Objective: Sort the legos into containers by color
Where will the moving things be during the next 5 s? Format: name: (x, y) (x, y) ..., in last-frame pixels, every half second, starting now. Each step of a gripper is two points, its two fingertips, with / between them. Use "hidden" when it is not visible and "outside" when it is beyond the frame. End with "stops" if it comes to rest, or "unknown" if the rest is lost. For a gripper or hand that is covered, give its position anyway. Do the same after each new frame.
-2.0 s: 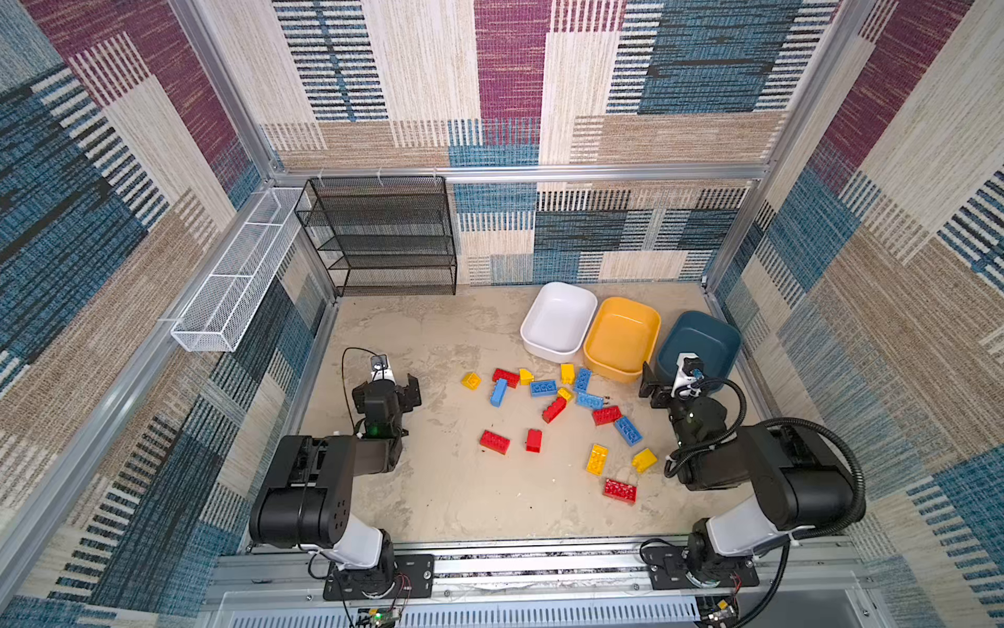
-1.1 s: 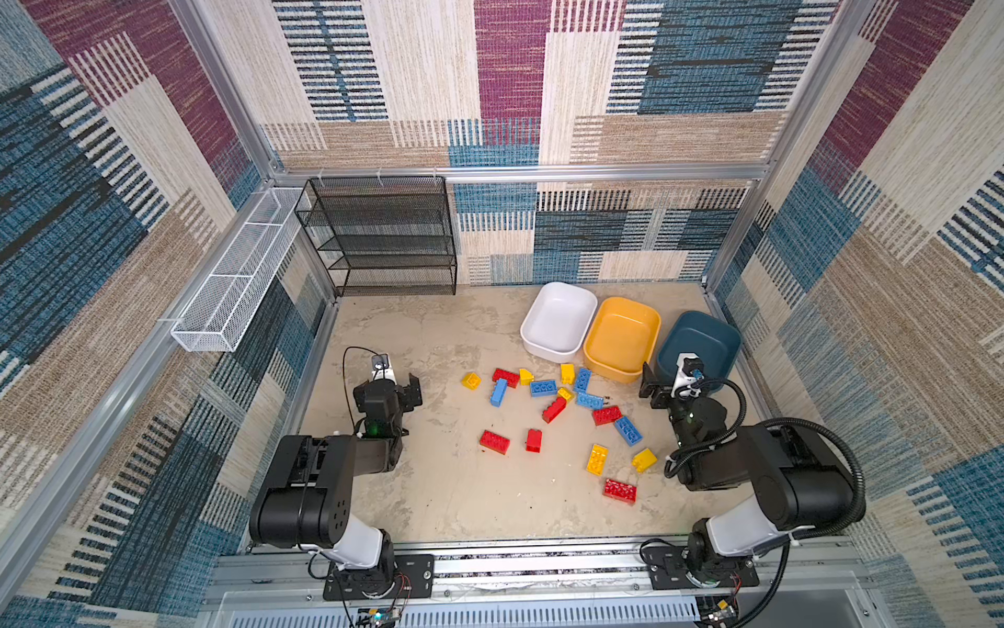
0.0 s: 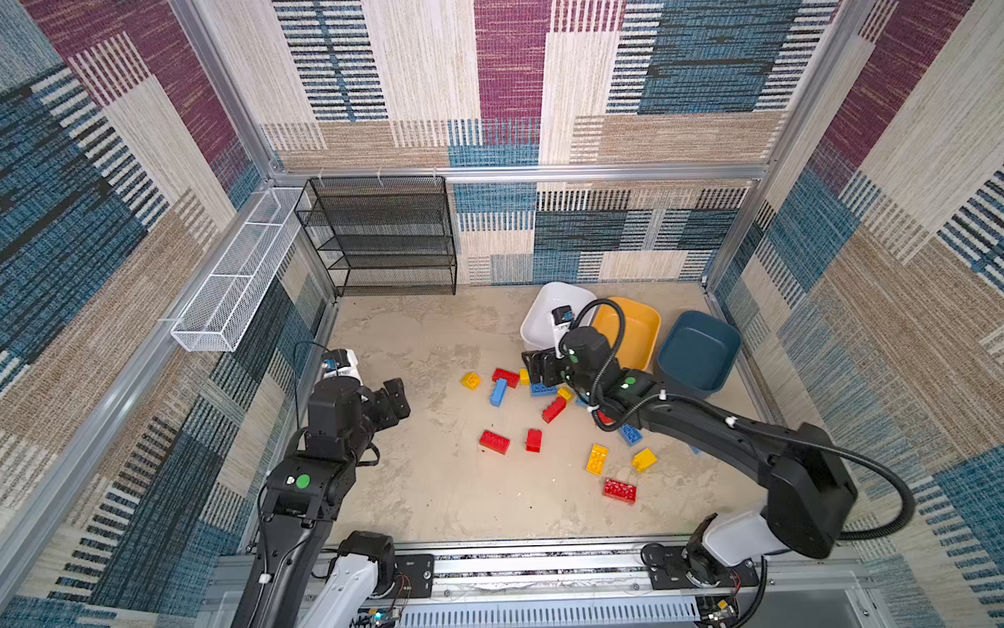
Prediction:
small blue lego brick: (497, 392) (497, 392) hidden hidden hidden hidden (538, 336) (538, 336) hidden hidden hidden
left gripper: (386, 382)/(403, 380) (383, 414)/(398, 411) (387, 416)/(405, 413) (390, 415)/(409, 412) (396, 412)/(415, 411) (414, 404)/(431, 407) (450, 387)/(460, 399) (511, 374)/(514, 390) (551, 379)/(547, 399) (561, 376)/(558, 394) (560, 375)/(557, 393)
right gripper: (529, 378)/(524, 355) (497, 402)/(497, 380) (491, 399)/(493, 383) (492, 388)/(493, 371) (515, 349)/(515, 332) (542, 331)/(541, 312) (555, 337)/(551, 316) (595, 381)/(585, 350) (624, 410)/(615, 370) stops

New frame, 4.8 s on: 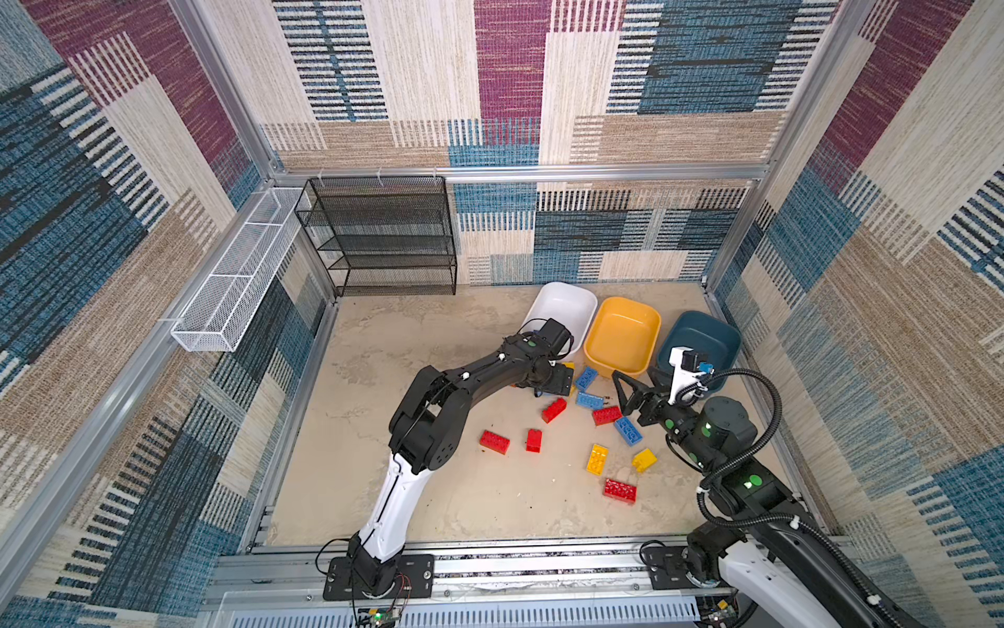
left gripper: (565, 372)/(562, 391) (552, 378)/(549, 397) (549, 378)/(546, 394) (555, 352)/(552, 368) (561, 326)/(558, 342) (566, 314)/(562, 334) (558, 313)/(554, 339) (525, 352)/(520, 378) (489, 396)/(484, 423) (477, 407)/(471, 434) (477, 408)/(471, 435)
right gripper: (623, 413)/(613, 374) (623, 413)/(613, 374) (623, 413)/(613, 374) (622, 416)/(612, 378) (622, 418)/(611, 382) (620, 420)/(609, 385) (618, 421)/(609, 390) (612, 429)/(609, 403) (607, 437)/(611, 415) (606, 439)/(611, 418) (601, 441)/(606, 422)

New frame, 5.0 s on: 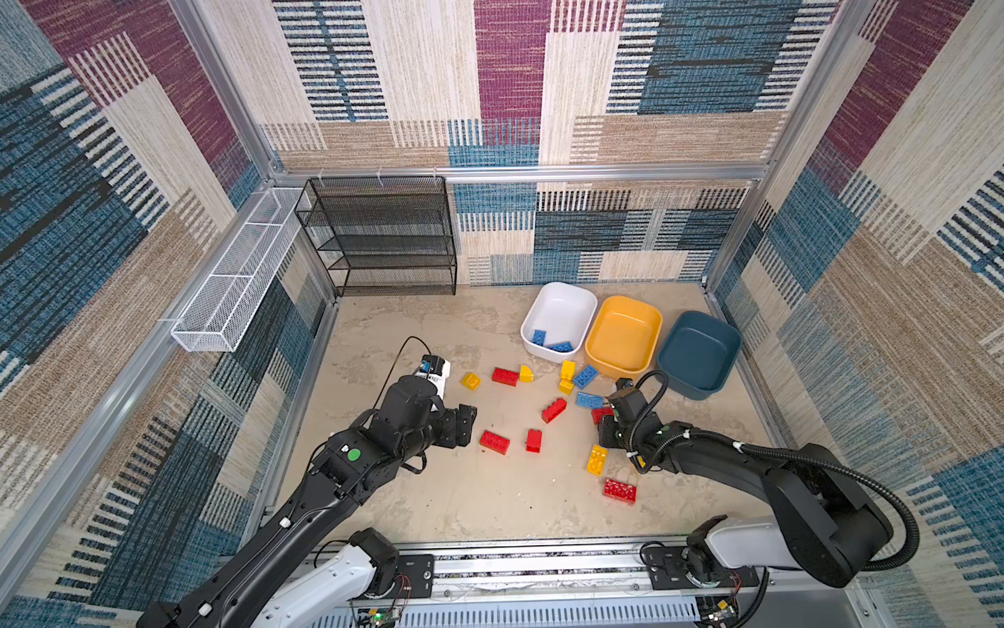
left gripper: (477, 408)/(471, 435) (475, 421)/(468, 449) (473, 432)/(465, 461) (472, 439)/(463, 467) (472, 438)/(463, 466) (479, 427)/(472, 454) (522, 409)/(516, 435) (567, 392)/(560, 417) (607, 387)/(599, 409) (612, 392)/(604, 412) (614, 395)/(607, 413)
right gripper: (601, 441)/(606, 422) (583, 405)/(585, 386) (563, 357)/(564, 338) (545, 313)/(547, 294) (540, 308)/(541, 286) (559, 320)/(552, 297) (592, 355)/(582, 324) (620, 384)/(607, 346) (630, 389)/(615, 348) (632, 395)/(620, 354) (633, 398)/(622, 356)

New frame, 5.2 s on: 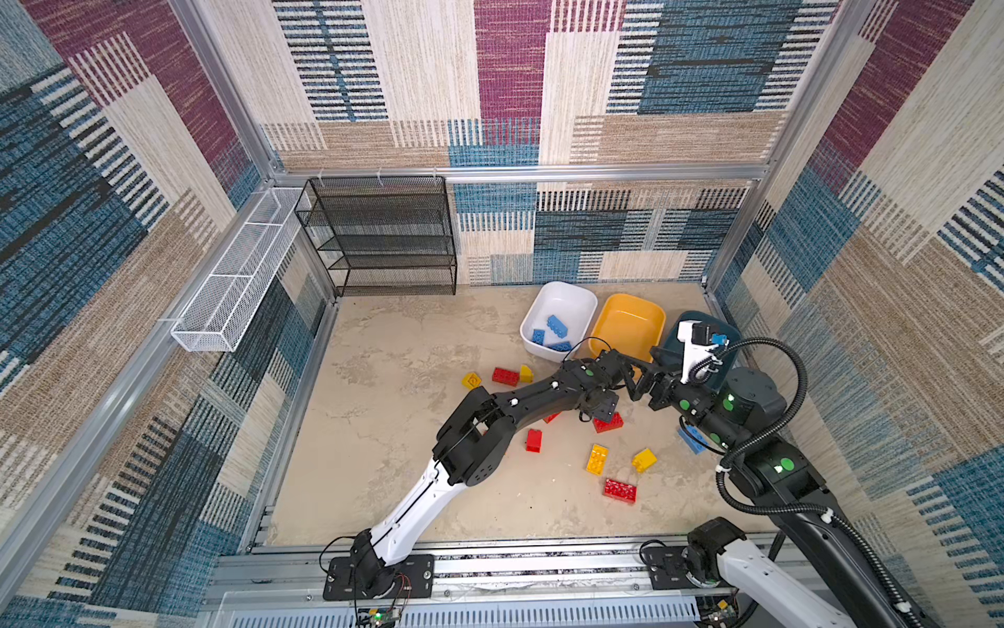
left gripper: (617, 397)/(609, 414) (612, 397)/(606, 413) (596, 388)/(590, 405) (579, 337)/(574, 354) (574, 320)/(570, 338) (564, 324)/(559, 347) (533, 389)/(525, 416) (498, 430)/(488, 459) (486, 447)/(475, 476) stops
right gripper: (634, 399)/(623, 356) (635, 400)/(623, 358) (643, 404)/(627, 360) (631, 411)/(616, 373) (625, 415)/(611, 379) (614, 408)/(605, 380) (594, 392)/(595, 369) (581, 382)/(589, 362) stops

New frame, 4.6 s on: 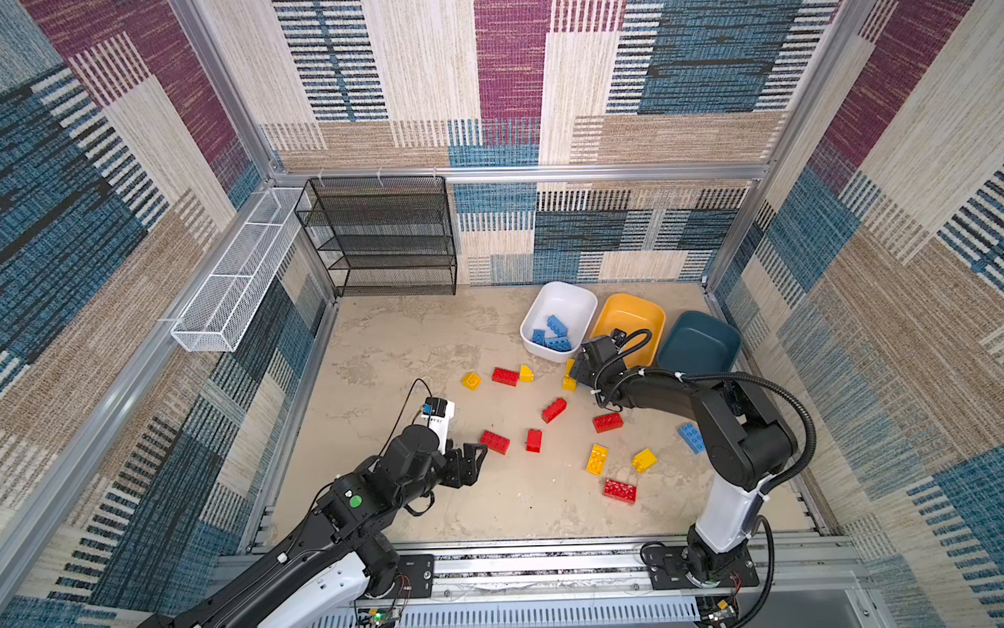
blue lego brick: hidden hidden hidden hidden (588, 356) (568, 327) (555, 328) stops
left gripper: (486, 447)/(475, 476) (487, 446)/(476, 475) (487, 445)/(478, 473) (488, 444)/(479, 472) (491, 444)/(483, 471) (496, 446)/(486, 473) (493, 449)/(483, 476) (519, 432)/(513, 458) (538, 419)/(531, 443) (557, 406)/(548, 428) (566, 400)/(558, 420)
right gripper: (573, 377)/(580, 360) (579, 385)/(586, 368) (585, 394)/(592, 376) (589, 397)/(595, 380) (588, 380)/(591, 362) (568, 341)/(571, 322) (554, 328)/(557, 308) (573, 341)/(571, 317) (593, 377)/(585, 349) (613, 414)/(600, 381) (621, 430)/(604, 395)

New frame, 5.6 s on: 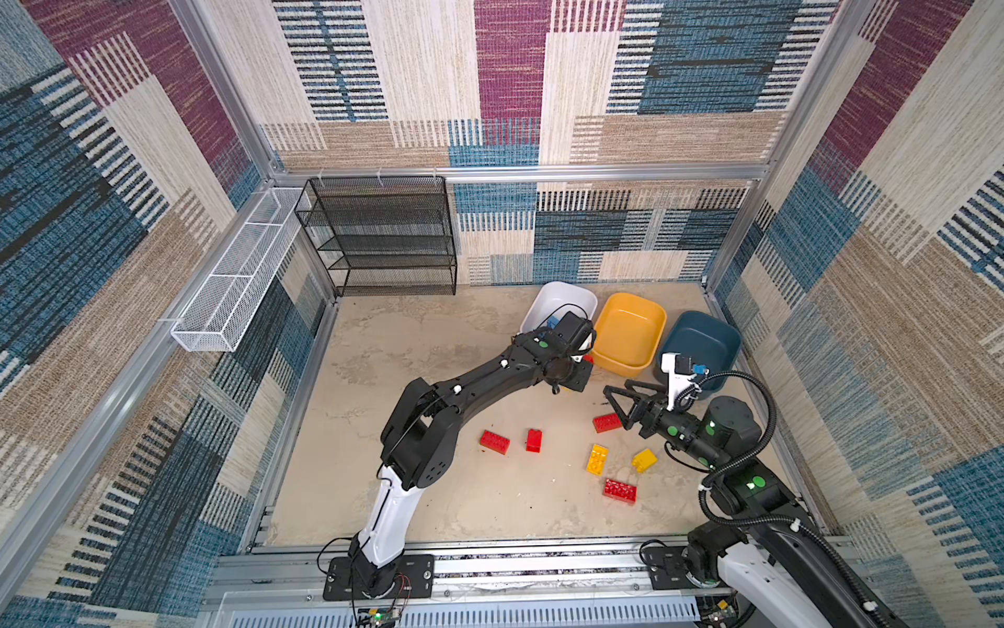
red lego brick: (584, 364) (607, 343) (609, 344) (613, 355) stops
left gripper: (590, 366)/(582, 385) (611, 344)/(604, 361) (613, 333)/(607, 353) (598, 339)/(592, 362) (543, 380)/(537, 405) (508, 415)/(502, 441) (498, 418)/(492, 445) (496, 420)/(490, 446) (494, 422)/(488, 449) (494, 421)/(488, 447) (489, 427)/(482, 455)
right gripper: (626, 427)/(604, 388) (630, 426)/(607, 383) (633, 421)/(612, 378) (628, 419)/(611, 382) (609, 428)/(601, 403) (599, 434)/(596, 411) (588, 434)/(587, 411) (582, 438)/(582, 416) (579, 444)/(579, 422) (569, 433)/(569, 413) (576, 432)/(576, 411)

